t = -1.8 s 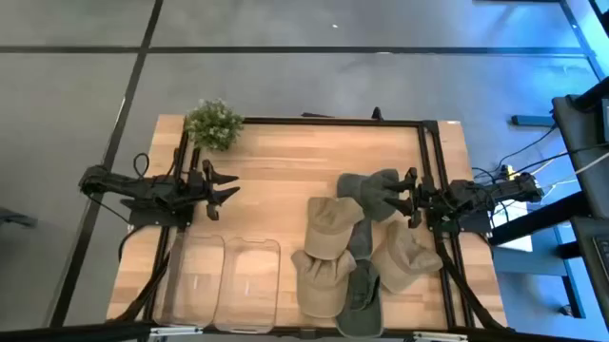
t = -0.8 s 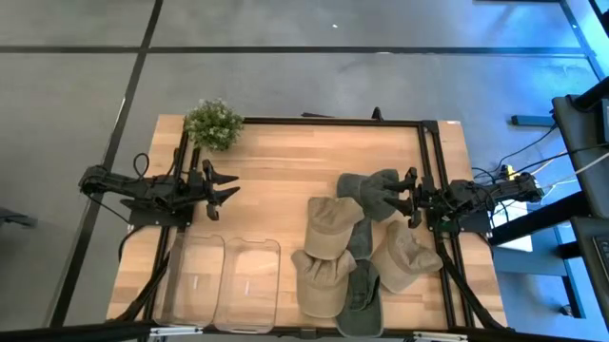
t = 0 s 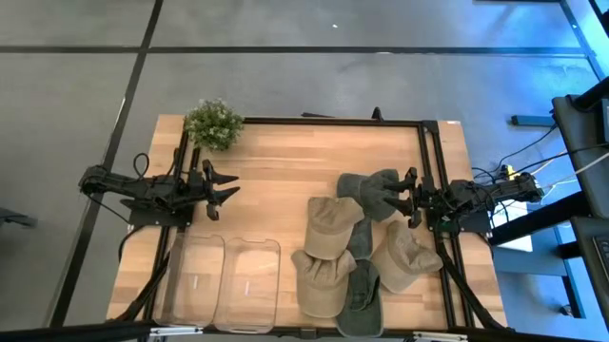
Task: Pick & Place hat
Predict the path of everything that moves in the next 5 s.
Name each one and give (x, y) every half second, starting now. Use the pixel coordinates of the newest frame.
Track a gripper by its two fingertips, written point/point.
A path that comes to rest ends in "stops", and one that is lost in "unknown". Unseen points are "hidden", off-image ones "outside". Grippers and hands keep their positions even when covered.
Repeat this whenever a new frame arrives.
tan baseball cap: (331, 225) (331, 225) (331, 225) (331, 225) (331, 225) (331, 225) (331, 225) (332, 220) (334, 216) (336, 200) (337, 209)
robot's left gripper: (239, 179)/(240, 188) (239, 179)/(240, 188) (239, 179)/(240, 188) (239, 179)/(240, 187) (237, 180)/(236, 188) (235, 178)/(234, 186) (234, 176)/(233, 183) (235, 178)/(233, 185) (232, 180)/(229, 186) (254, 180)/(253, 186) (283, 171)/(283, 180)
robot's right gripper: (383, 199)/(383, 187) (383, 199)/(383, 187) (385, 192)/(385, 181) (389, 176)/(392, 166) (386, 182)/(385, 173) (362, 192)/(367, 188) (352, 206)/(358, 202) (345, 212)/(350, 209) (345, 203)/(345, 203) (340, 191)/(340, 191) (340, 200)/(340, 199)

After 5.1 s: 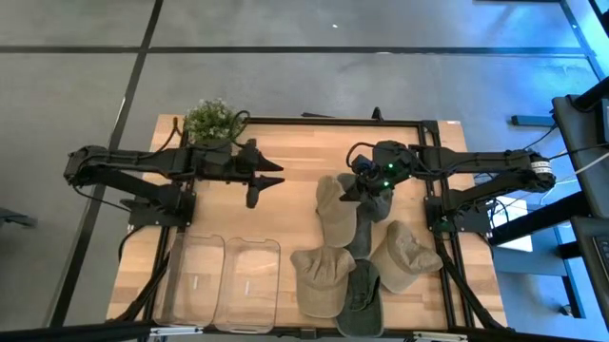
tan baseball cap: (337, 212) (319, 216) (308, 203) (308, 207) (308, 210) (305, 212) (302, 212) (296, 204) (272, 202) (236, 217) (212, 238)
robot's left gripper: (284, 170)/(285, 180) (287, 171)/(287, 181) (287, 173)/(287, 184) (288, 175)/(287, 193) (293, 176)/(292, 194) (294, 179)/(293, 196) (289, 188)/(288, 196) (287, 190)/(287, 190) (266, 187)/(266, 187) (224, 209)/(224, 209) (206, 229)/(206, 229)
robot's right gripper: (340, 199)/(340, 199) (322, 206)/(322, 206) (309, 200)/(309, 200) (305, 201)/(305, 201) (304, 202)/(304, 201) (301, 203)/(301, 202) (301, 203)/(301, 203) (301, 202)/(300, 200) (318, 178)/(317, 166) (332, 155)/(334, 141) (330, 162)/(332, 149)

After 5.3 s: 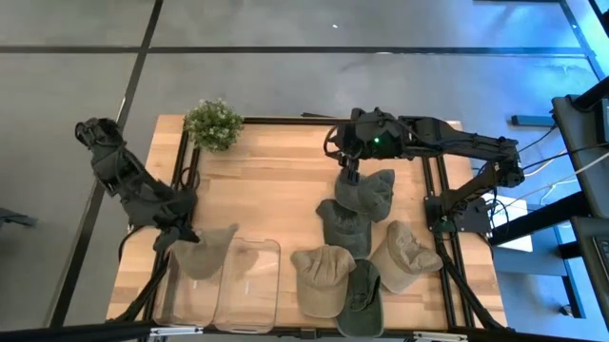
robot's left gripper: (199, 242)/(199, 242) (200, 236)/(200, 237) (200, 233)/(200, 236) (197, 228)/(198, 234) (203, 207)/(204, 213) (219, 179)/(222, 185) (223, 154)/(228, 159) (235, 150)/(240, 156) (236, 152)/(241, 158) (238, 154)/(243, 159) (250, 155)/(254, 161)
robot's right gripper: (325, 155)/(328, 142) (324, 154)/(328, 141) (324, 154)/(327, 141) (324, 154)/(328, 142) (332, 157)/(337, 146) (349, 175)/(356, 168) (379, 202)/(387, 200) (379, 220)/(387, 219) (378, 220)/(385, 221) (375, 210)/(381, 210) (378, 209)/(379, 209)

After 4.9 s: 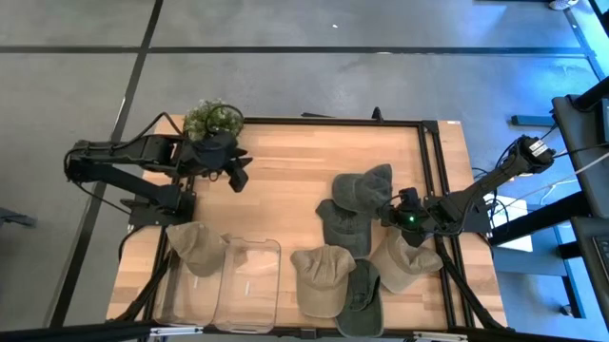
dark green baseball cap: (364, 191) (366, 200) (346, 223) (360, 230) (350, 223) (335, 221) (326, 220) (325, 225) (311, 199) (314, 188) (312, 174)
robot's left gripper: (248, 153)/(253, 159) (259, 166)/(262, 172) (278, 171)/(280, 176) (298, 178)/(299, 183) (304, 172)/(304, 177) (286, 164)/(287, 170) (287, 167)/(288, 173) (284, 173)/(285, 179) (285, 177)/(285, 183) (284, 182)/(283, 194) (277, 163)/(279, 177)
robot's right gripper: (377, 210)/(380, 209) (376, 208)/(376, 208) (363, 230)/(363, 229) (391, 230)/(391, 230) (370, 210)/(370, 210) (343, 206)/(343, 206) (339, 220)/(338, 220) (337, 222)/(337, 222) (326, 191)/(326, 190) (333, 160)/(333, 159) (332, 158)/(332, 157)

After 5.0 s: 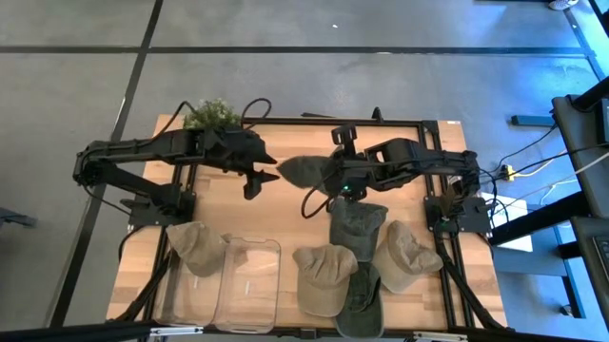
dark green baseball cap: (312, 174) (300, 181) (299, 181) (298, 185) (297, 188) (290, 202) (274, 231) (263, 251) (261, 258) stops
robot's left gripper: (277, 163)/(279, 177) (288, 171)/(287, 185) (291, 173)/(290, 185) (292, 177)/(291, 185) (292, 180)/(291, 182) (283, 187)/(283, 189) (256, 224)/(255, 225) (250, 248)/(248, 249) (253, 253)/(252, 255) (256, 247)/(256, 249) (258, 244)/(257, 248)
robot's right gripper: (332, 158)/(332, 157) (322, 165)/(322, 164) (320, 165)/(320, 164) (319, 168)/(319, 167) (319, 169)/(319, 168) (328, 165)/(328, 151) (343, 155)/(349, 139) (340, 159)/(346, 144) stops

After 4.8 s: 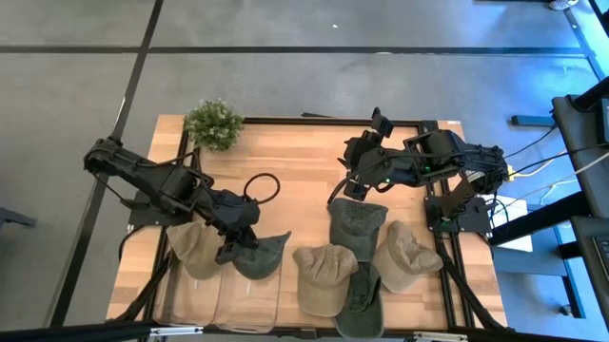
dark green baseball cap: (356, 227) (356, 227) (356, 227) (356, 227) (356, 227) (356, 227) (355, 227) (352, 228) (344, 208) (335, 182) (316, 184)
robot's left gripper: (257, 244)/(257, 248) (258, 242)/(257, 248) (257, 221)/(256, 230) (244, 185)/(244, 194) (240, 171)/(241, 180) (245, 171)/(247, 180) (250, 175)/(252, 183) (251, 168)/(255, 176) (255, 171)/(258, 181) (271, 153)/(278, 171) (276, 153)/(281, 171)
robot's right gripper: (339, 159)/(345, 144) (339, 159)/(345, 144) (338, 159)/(346, 145) (351, 183)/(358, 171) (377, 186)/(385, 178) (371, 197)/(380, 189) (368, 212)/(377, 207) (369, 215)/(372, 214) (354, 195)/(354, 195) (343, 161)/(343, 161) (309, 173)/(309, 173)

